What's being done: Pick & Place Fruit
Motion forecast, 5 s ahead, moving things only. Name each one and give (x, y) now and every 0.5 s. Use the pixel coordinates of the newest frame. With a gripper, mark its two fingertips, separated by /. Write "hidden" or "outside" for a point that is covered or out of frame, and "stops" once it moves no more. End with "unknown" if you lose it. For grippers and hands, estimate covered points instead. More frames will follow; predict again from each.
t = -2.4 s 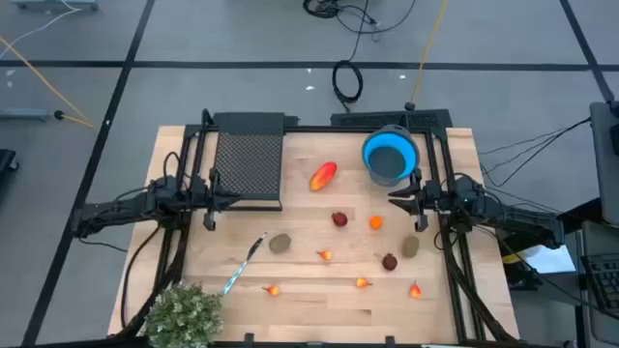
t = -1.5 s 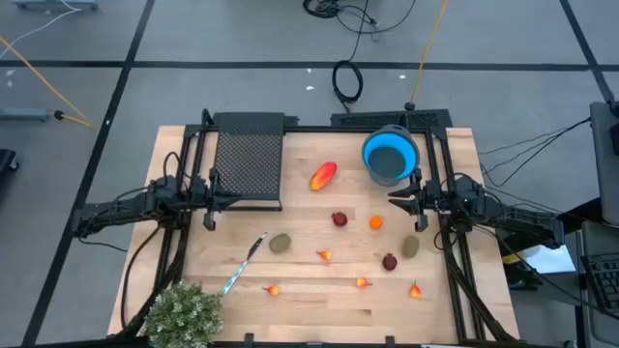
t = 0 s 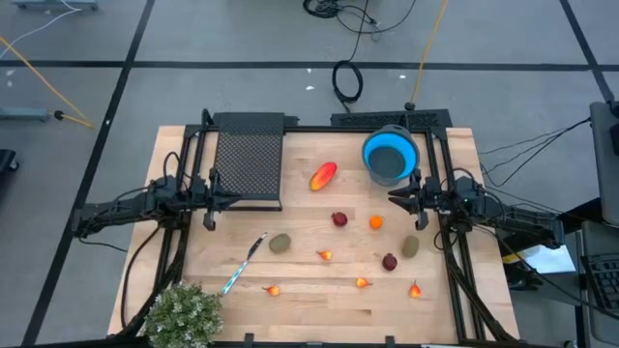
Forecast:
robot's left gripper: (242, 197)/(242, 198) (242, 197)/(242, 198) (240, 194)/(240, 195) (238, 189)/(238, 190) (238, 187)/(238, 189) (238, 187)/(238, 188) (238, 187)/(238, 188) (238, 187)/(238, 188) (238, 187)/(238, 188) (236, 184)/(236, 186) (234, 183)/(234, 184)
robot's right gripper: (385, 202)/(385, 198) (386, 199)/(385, 195) (402, 164)/(403, 162) (409, 141)/(412, 139) (411, 142)/(415, 141) (416, 151)/(421, 150) (410, 150)/(424, 146) (407, 150)/(422, 147) (406, 156)/(418, 156) (409, 157)/(413, 157) (409, 152)/(410, 152)

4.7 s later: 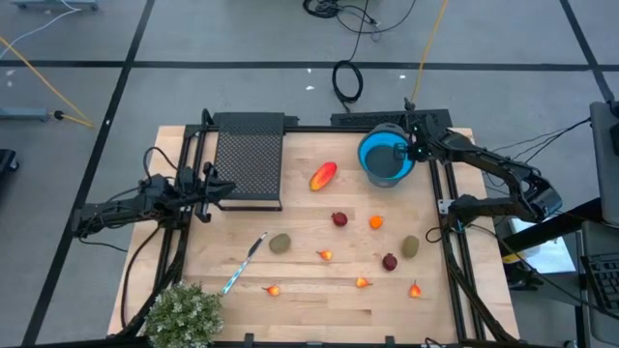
blue and gray colander: (386, 155) (383, 153) (378, 130) (363, 126) (354, 126) (348, 127) (352, 121) (355, 118) (352, 119) (345, 124) (342, 121)
robot's left gripper: (236, 184)/(236, 186) (229, 180)/(228, 181) (223, 169)/(223, 171) (223, 161)/(223, 162) (241, 149)/(243, 157) (276, 140)/(281, 151) (302, 128)/(309, 139) (312, 114)/(321, 124) (314, 112)/(323, 121) (313, 114)/(323, 123) (317, 117)/(318, 118)
robot's right gripper: (410, 155)/(411, 155) (407, 148)/(408, 148) (399, 129)/(399, 129) (382, 120)/(382, 120) (373, 122)/(373, 122) (369, 121)/(369, 121) (382, 110)/(383, 110) (385, 110)/(386, 110) (383, 111)/(383, 110) (373, 115)/(374, 115) (371, 117)/(372, 117)

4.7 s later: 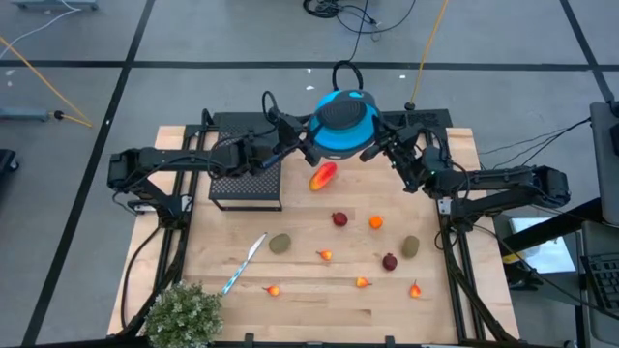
blue and gray colander: (344, 124) (340, 119) (328, 114) (315, 109) (302, 107) (285, 113) (267, 123) (254, 124) stops
robot's left gripper: (314, 115)/(322, 123) (316, 115)/(316, 115) (314, 115)/(314, 115) (290, 99)/(290, 99) (277, 102)/(277, 102) (262, 110)/(262, 110) (244, 123)/(244, 123) (230, 123)/(230, 123) (221, 123)/(221, 123) (226, 124)/(226, 124) (229, 125)/(229, 125)
robot's right gripper: (373, 116)/(374, 115) (367, 120)/(368, 119) (360, 128)/(368, 123) (369, 128)/(380, 121) (377, 134)/(388, 126) (382, 135)/(383, 135) (383, 152)/(383, 151) (386, 170)/(386, 170) (398, 166)/(398, 166) stops

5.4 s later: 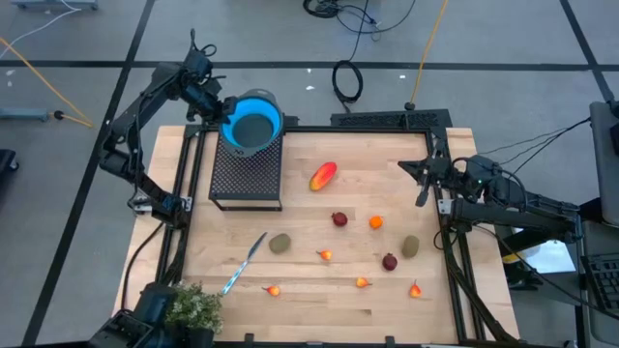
robot's left gripper: (229, 125)/(229, 125) (226, 125)/(227, 125) (223, 125)/(227, 125) (223, 124)/(232, 123) (214, 121)/(223, 119) (211, 109)/(221, 108) (220, 107)/(228, 111) (251, 122)/(251, 123) (269, 147)/(269, 147) (285, 171)/(285, 171) (283, 184)/(283, 184)
robot's right gripper: (397, 164)/(397, 164) (397, 164)/(397, 164) (397, 164)/(397, 164) (397, 164)/(397, 164) (397, 164)/(397, 164) (397, 164)/(397, 164) (398, 161)/(398, 161) (397, 161)/(397, 161) (397, 162)/(397, 162) (387, 161)/(387, 161) (364, 166)/(364, 166)

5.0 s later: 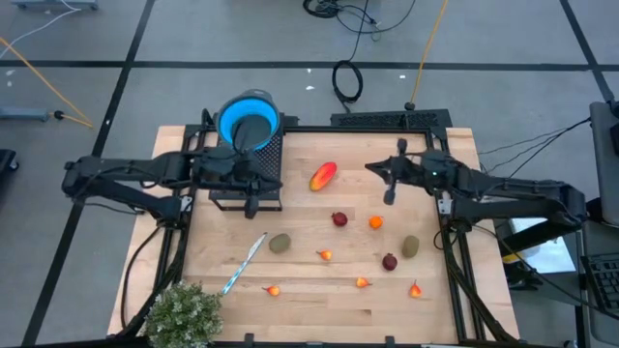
robot's left gripper: (283, 184)/(283, 184) (273, 188)/(273, 189) (267, 190)/(267, 190) (267, 190)/(267, 191) (267, 190)/(267, 191) (267, 191)/(267, 191) (254, 192)/(254, 193) (249, 195)/(249, 195) stops
robot's right gripper: (364, 166)/(364, 166) (352, 167)/(352, 167) (341, 168)/(341, 168) (334, 173)/(333, 163) (333, 172)/(330, 156) (334, 175)/(331, 158) (331, 179)/(327, 162) (328, 180)/(321, 164) (329, 182)/(323, 168) (328, 183)/(323, 169) (326, 188)/(321, 171)

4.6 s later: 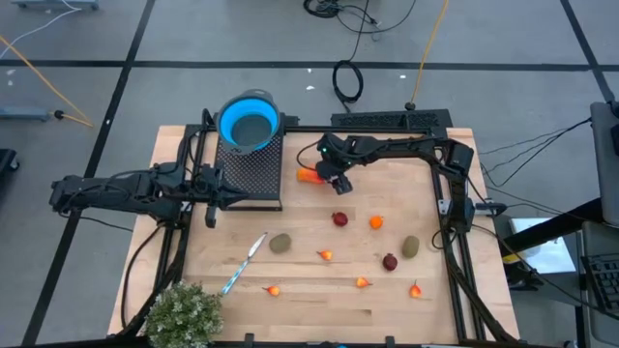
red-orange mango: (313, 176) (310, 178) (310, 178) (309, 177) (309, 180) (309, 180) (313, 170) (320, 157) (319, 153) stops
robot's left gripper: (249, 195)/(249, 195) (249, 196)/(249, 196) (249, 195)/(249, 196) (249, 195)/(249, 196) (249, 196)/(249, 196) (249, 196)/(249, 196) (249, 193)/(249, 194) (256, 185)/(256, 186) (268, 180)/(267, 185) (291, 174)/(291, 188) (289, 150)/(293, 162)
robot's right gripper: (327, 183)/(323, 168) (325, 188)/(320, 172) (321, 189)/(319, 170) (310, 186)/(311, 167) (308, 189)/(311, 171) (309, 188)/(311, 173) (320, 188)/(321, 175) (321, 168)/(324, 154) (323, 162)/(327, 146) stops

